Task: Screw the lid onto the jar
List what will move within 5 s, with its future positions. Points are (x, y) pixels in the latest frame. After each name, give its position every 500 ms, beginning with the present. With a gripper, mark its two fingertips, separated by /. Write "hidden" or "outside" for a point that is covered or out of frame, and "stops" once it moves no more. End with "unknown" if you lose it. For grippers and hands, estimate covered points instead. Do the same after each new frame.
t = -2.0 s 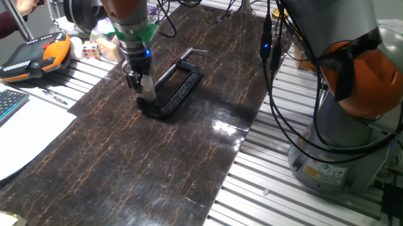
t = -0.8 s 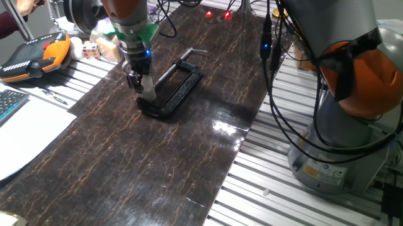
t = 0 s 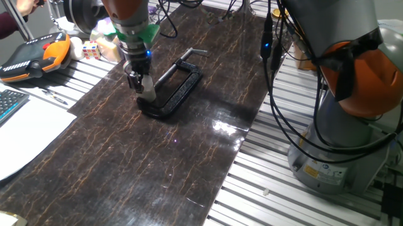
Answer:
gripper: (139, 91)/(146, 78) (139, 91)/(146, 78) (138, 91)/(148, 78) (137, 90)/(149, 78) (136, 90)/(150, 79) (136, 90)/(150, 79) (134, 90)/(151, 76) (131, 82)/(149, 68) (136, 75)/(146, 67) (140, 70)/(142, 68) (140, 68)/(140, 68)

